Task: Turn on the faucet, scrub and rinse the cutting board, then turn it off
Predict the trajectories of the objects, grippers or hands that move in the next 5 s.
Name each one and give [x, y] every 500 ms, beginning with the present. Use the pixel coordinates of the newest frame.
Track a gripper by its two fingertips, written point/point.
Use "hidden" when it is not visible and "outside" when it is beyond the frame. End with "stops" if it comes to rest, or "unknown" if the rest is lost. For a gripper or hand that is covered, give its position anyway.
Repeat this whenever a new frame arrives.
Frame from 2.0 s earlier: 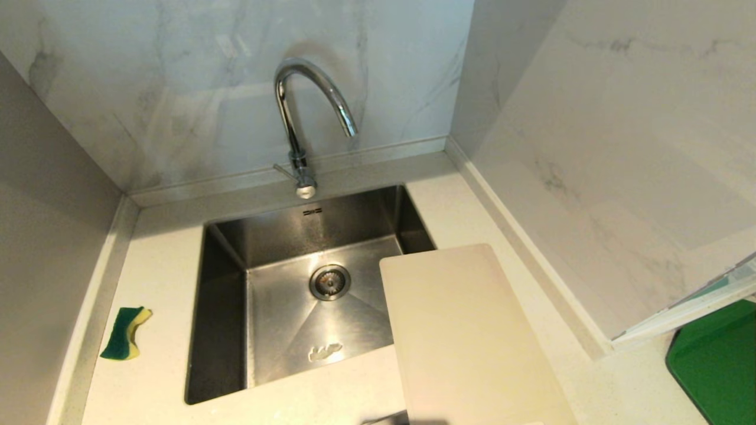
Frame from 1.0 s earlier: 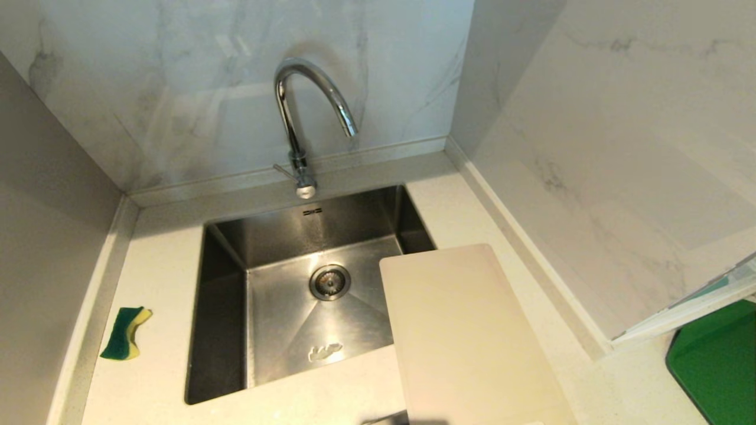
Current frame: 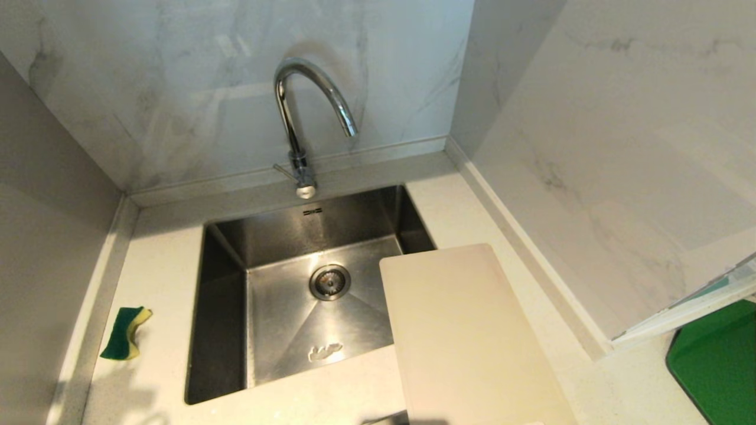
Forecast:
robot's left gripper: outside outside [117, 176]/[138, 175] [126, 189]/[178, 186] [150, 175]/[210, 166] [174, 166]/[234, 145] [217, 160]/[267, 128] [246, 169]/[287, 133] [248, 171]/[285, 137] [246, 179]/[281, 144] [247, 190]/[280, 153]

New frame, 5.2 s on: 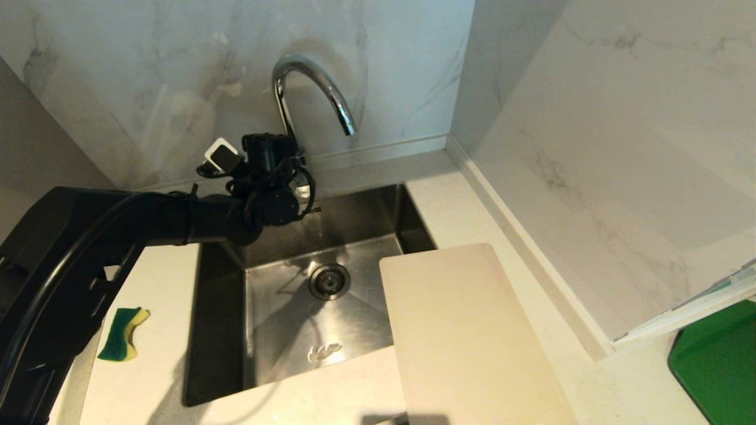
robot's left gripper: [246, 191]/[278, 155] [244, 198]/[275, 162] [233, 200]/[265, 166] [235, 203]/[266, 169] [236, 208]/[268, 175] [237, 216]/[271, 184] [246, 220]/[281, 187] [247, 213]/[283, 180] [228, 180]/[270, 144] [200, 154]/[243, 120] [169, 158]/[176, 154]

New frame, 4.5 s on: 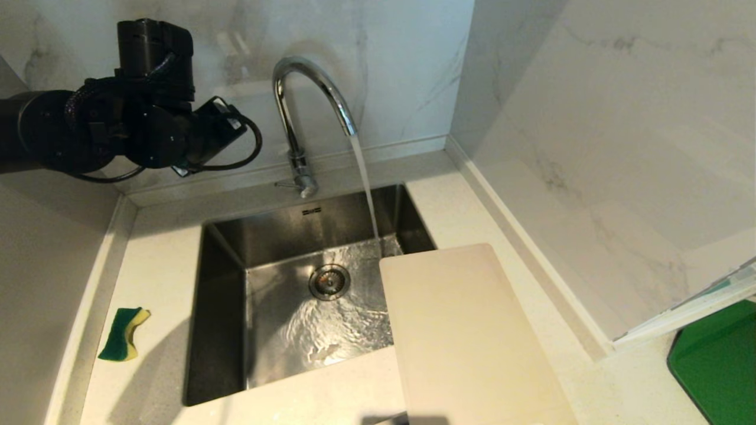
robot's left gripper: [200, 154]/[241, 122] [167, 157]/[171, 155] [135, 216]/[136, 215] [138, 292]/[140, 291] [138, 320]/[139, 319] [136, 323]/[137, 323] [119, 321]/[148, 313] [102, 323]/[150, 305] [86, 332]/[144, 309] [88, 344]/[148, 319] [88, 349]/[147, 323]

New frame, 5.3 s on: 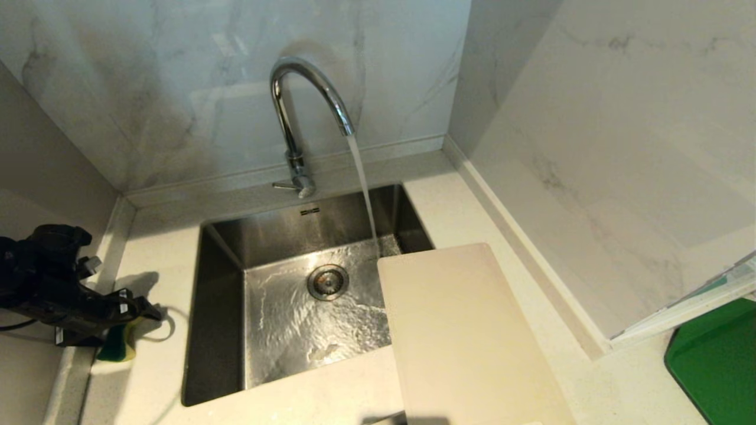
green and yellow sponge: [124, 333] [124, 333] [122, 332] [131, 326] [151, 309] [159, 276] [135, 246] [85, 221] [35, 196] [0, 194] [2, 290]
robot's left gripper: [86, 348]/[145, 322] [92, 349]/[148, 322] [108, 344]/[136, 331] [131, 333]/[133, 332] [153, 308]/[155, 307] [167, 271]/[169, 271] [143, 241]/[145, 240] [101, 213]/[103, 212] [25, 166]/[28, 165] outside outside

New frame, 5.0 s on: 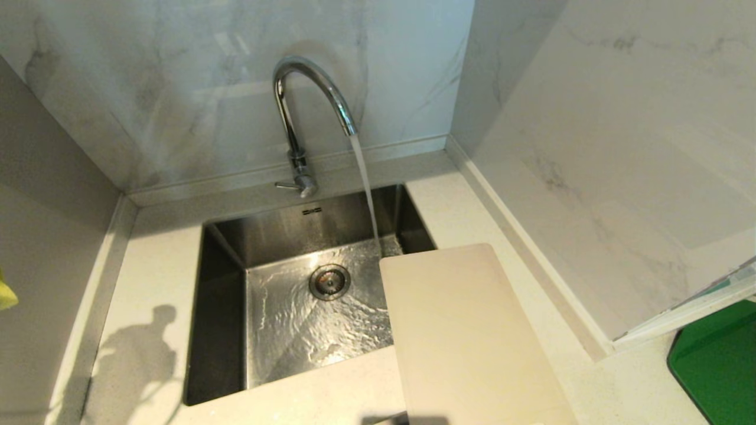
green and yellow sponge: [2, 290] [3, 378] [3, 397] [2, 411] [1, 421] hidden hidden hidden hidden hidden hidden

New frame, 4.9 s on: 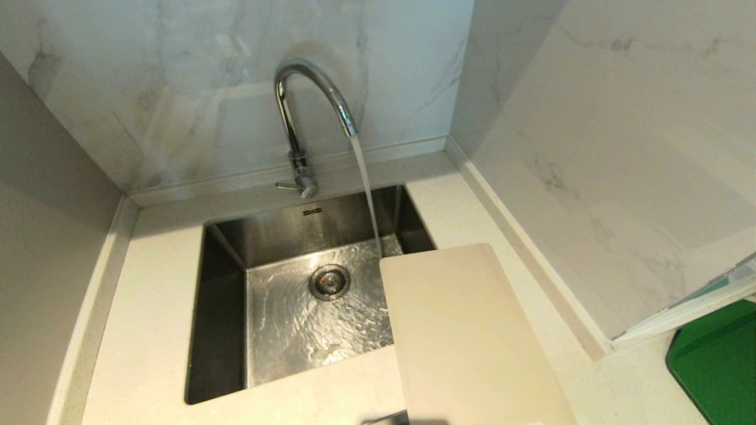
robot's right gripper: outside outside [687, 259]/[689, 259] [686, 298]/[688, 298] [662, 343]/[663, 342] [613, 389]/[613, 388] outside outside outside/[532, 423] outside outside

